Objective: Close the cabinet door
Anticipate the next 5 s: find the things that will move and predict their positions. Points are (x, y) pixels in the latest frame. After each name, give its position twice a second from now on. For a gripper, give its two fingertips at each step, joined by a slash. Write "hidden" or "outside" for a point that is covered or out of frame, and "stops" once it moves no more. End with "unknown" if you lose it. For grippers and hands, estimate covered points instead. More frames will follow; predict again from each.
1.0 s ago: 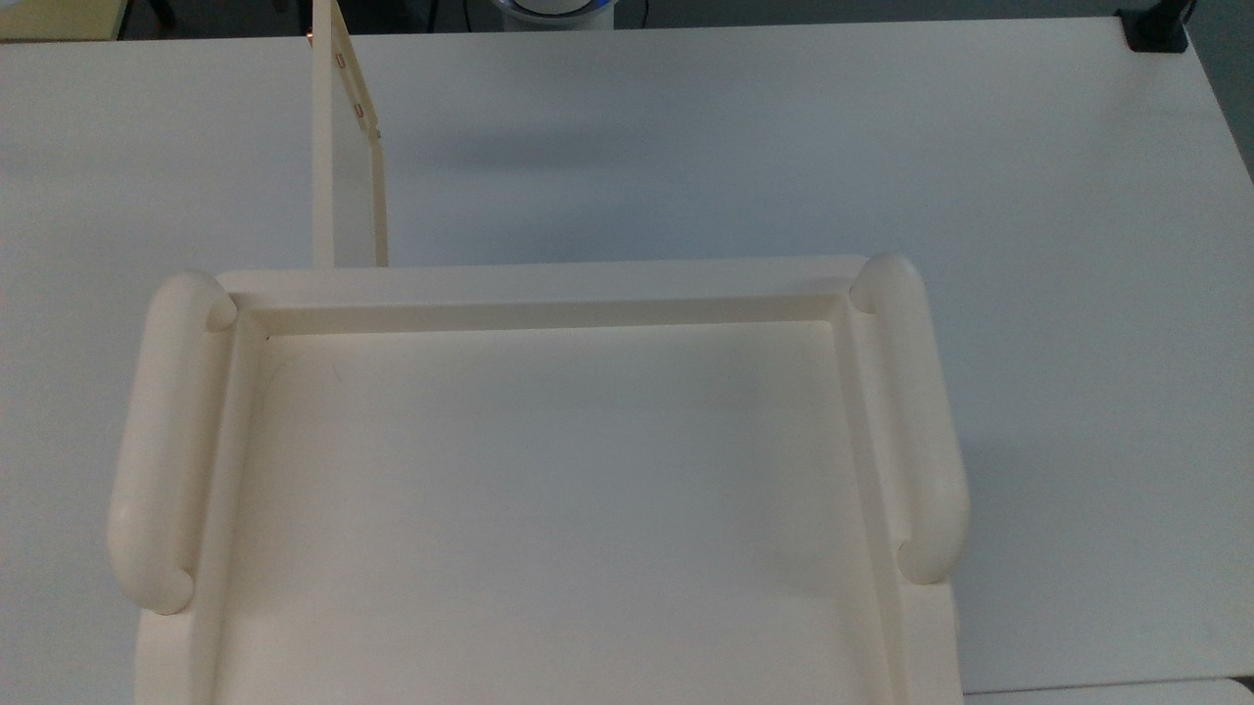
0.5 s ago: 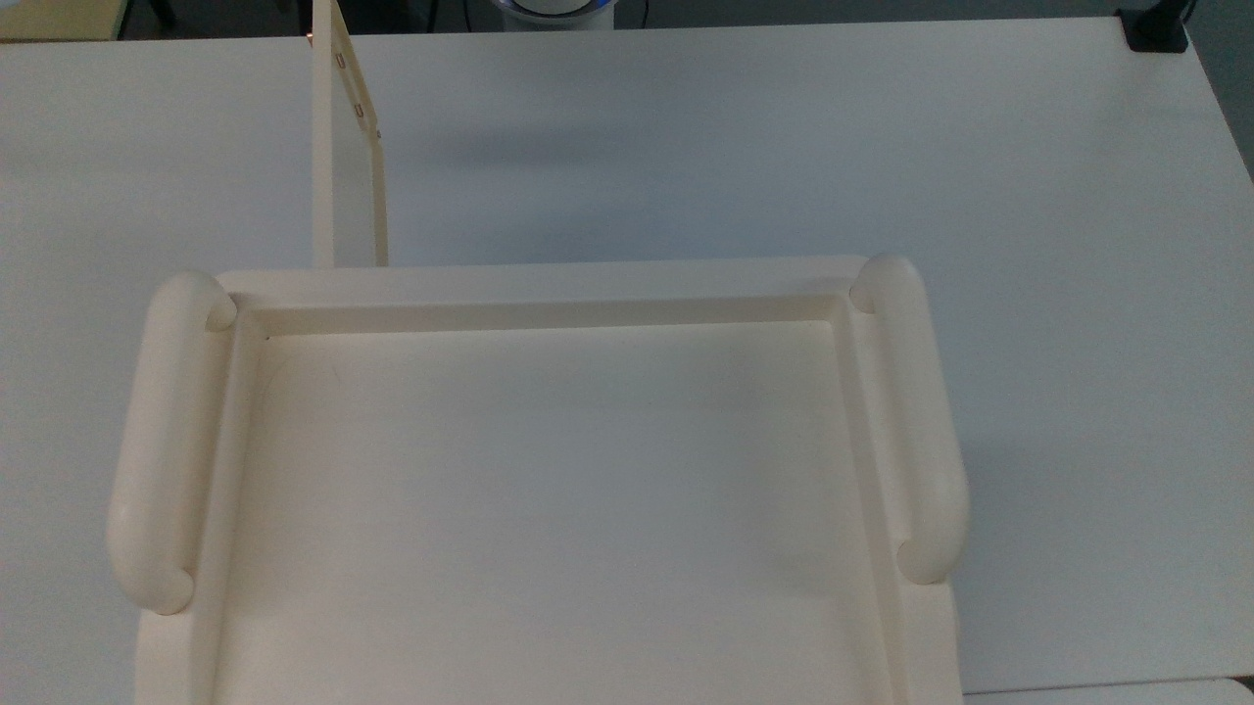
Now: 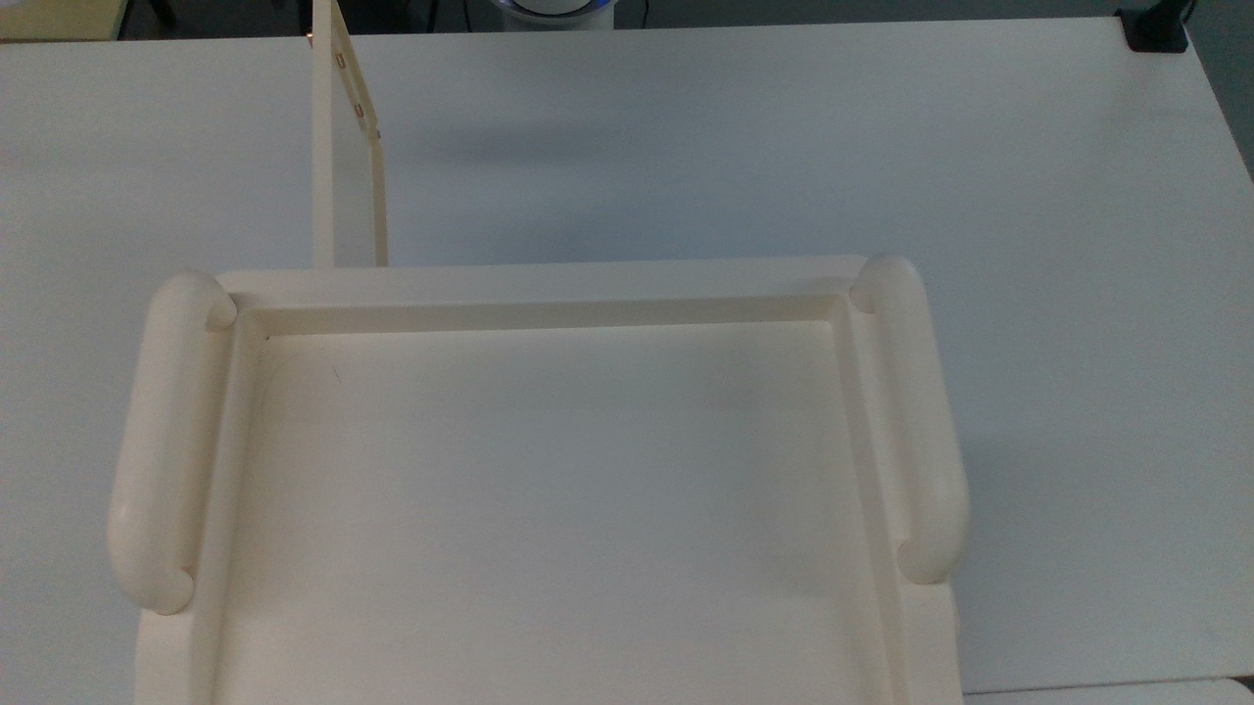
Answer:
cream cabinet door: (349, 166) (349, 166) (349, 166) (342, 174) (407, 199) (502, 234) (553, 260) (575, 285) (586, 302) hidden hidden
gripper: (302, 9)/(409, 7) (326, 7)/(386, 2) (327, 26)/(336, 25) (287, 51)/(298, 49) (327, 71)/(352, 67) (443, 92)/(469, 85) (570, 164)/(596, 158) (656, 264)/(674, 261) (674, 306)/(687, 305) (665, 338)/(679, 336) (635, 346)/(650, 345)

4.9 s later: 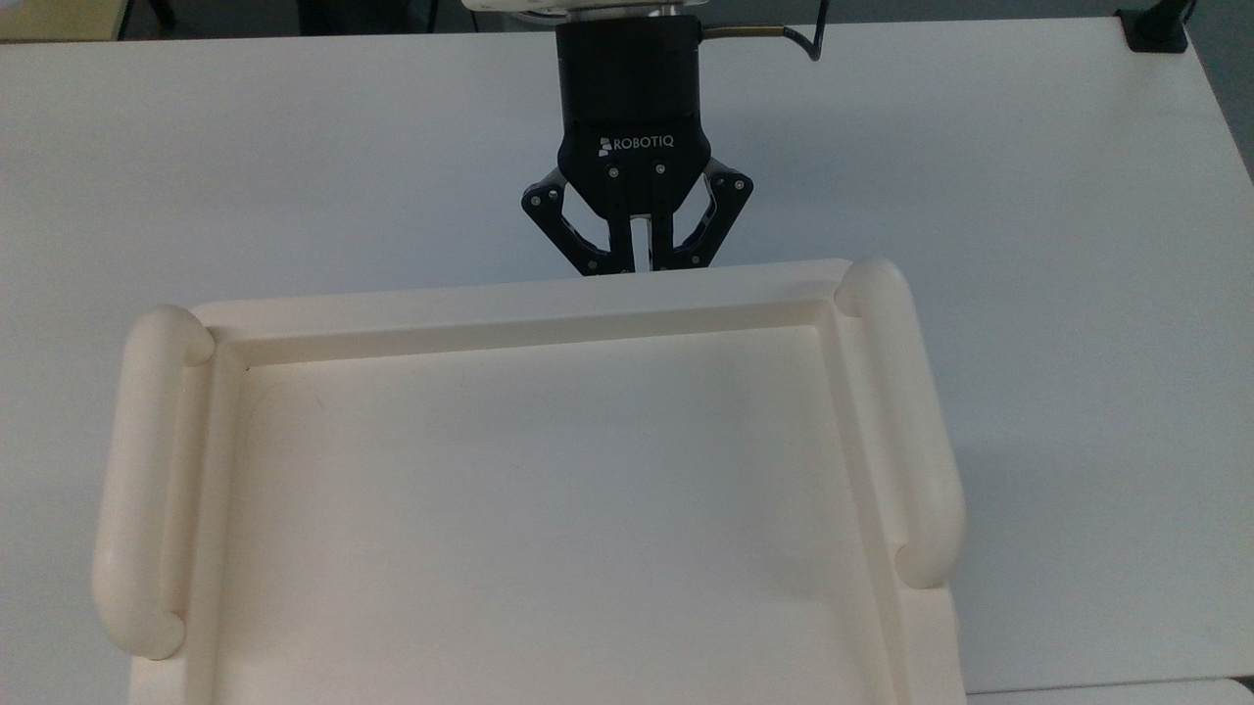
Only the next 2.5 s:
gripper: (636, 346)/(651, 345) (625, 338)/(640, 337) (588, 240)/(601, 239) (453, 79)/(473, 79) outside outside

